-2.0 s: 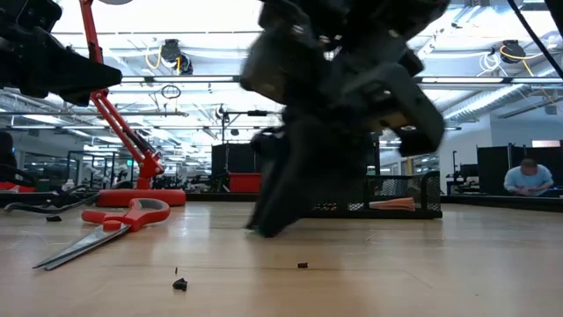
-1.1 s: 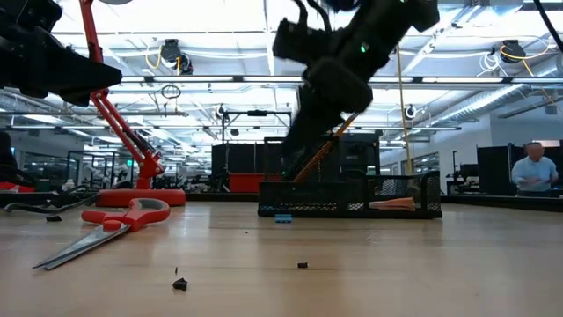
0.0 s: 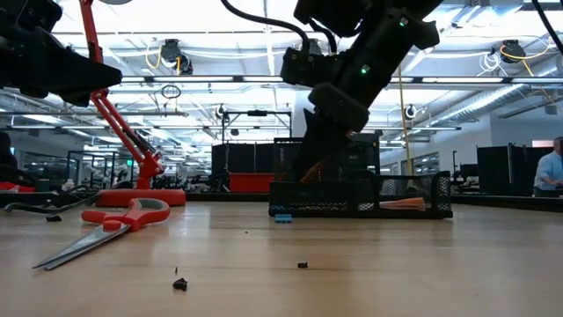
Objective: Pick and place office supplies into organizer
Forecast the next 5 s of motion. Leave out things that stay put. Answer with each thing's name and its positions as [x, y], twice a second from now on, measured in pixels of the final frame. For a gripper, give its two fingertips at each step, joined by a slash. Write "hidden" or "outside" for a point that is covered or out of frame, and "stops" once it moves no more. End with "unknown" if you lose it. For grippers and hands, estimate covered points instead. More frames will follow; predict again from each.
blue binder clip: [283, 218] [283, 218] [283, 218] [283, 218] [283, 218] [282, 220] [279, 224] [274, 229] stops
robot's right gripper: [295, 169]/[296, 167] [293, 169]/[297, 166] [300, 96]/[290, 98] [287, 159]/[275, 156] [272, 199]/[267, 193] [285, 209]/[284, 209] [296, 224]/[295, 224] [272, 200]/[272, 200] [310, 149]/[278, 157] [296, 147]/[266, 153] [290, 198]/[259, 197]

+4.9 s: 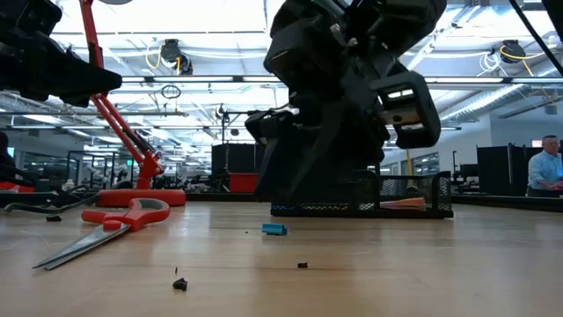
blue binder clip: [274, 229] hidden hidden hidden hidden hidden hidden hidden [299, 207] stops
robot's left gripper: [124, 78]/[120, 75] [123, 78]/[120, 75] [123, 78]/[120, 75] [123, 78]/[120, 75] [123, 78]/[120, 75] [123, 78]/[120, 75] [123, 78]/[120, 75] [123, 78]/[120, 75] [123, 78]/[120, 75] [117, 76]/[113, 72] [92, 28]/[84, 21]
robot's right gripper: [291, 191]/[261, 190] [298, 251]/[267, 247] [322, 273]/[300, 270] [286, 256]/[278, 255] [261, 195]/[255, 194] [257, 144]/[256, 142] [287, 166]/[287, 163] [300, 176]/[300, 172] [285, 136]/[285, 132] outside outside

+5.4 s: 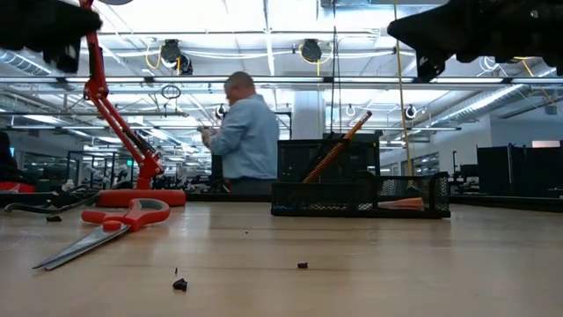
robot's left gripper: [101, 19]/[96, 13] [76, 7]/[72, 0] [1, 133]/[6, 130] outside outside outside outside outside outside/[1, 225] outside outside
robot's right gripper: [388, 28]/[388, 28] [386, 32]/[386, 32] [387, 19]/[387, 19] [389, 15]/[389, 15] [388, 16]/[388, 16] stops

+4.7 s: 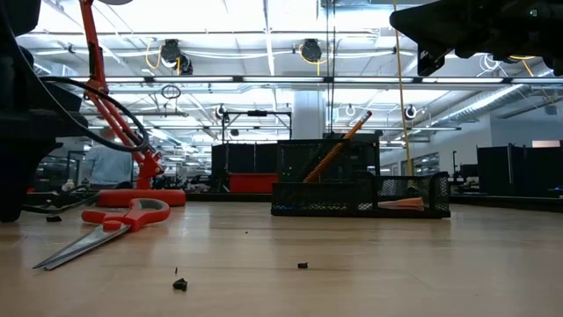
robot's left gripper: outside outside outside outside outside outside outside outside outside [39, 145]/[28, 147] outside
robot's right gripper: [390, 20]/[390, 20] [390, 20]/[390, 20] [390, 20]/[390, 20] [390, 20]/[390, 20] [390, 20]/[390, 20] [390, 21]/[390, 21] [390, 21]/[390, 21] [390, 24]/[390, 24] [389, 26]/[389, 26] [389, 27]/[389, 27] [389, 32]/[389, 32]

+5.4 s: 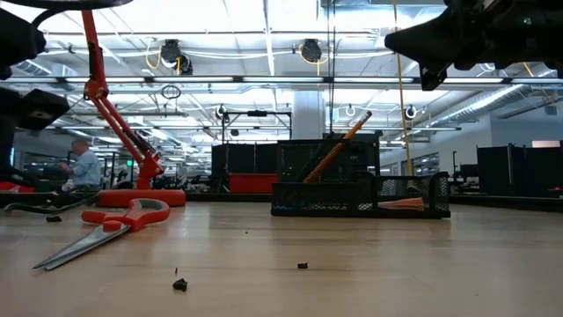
robot's left gripper: outside outside outside [2, 222]/outside [2, 223]/outside outside outside [12, 221]/outside [10, 197]/outside outside outside

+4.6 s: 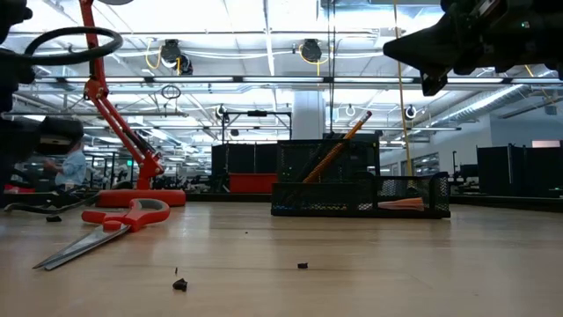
robot's left gripper: outside outside outside outside [2, 202]/outside outside outside outside outside outside [70, 176]/[60, 176]

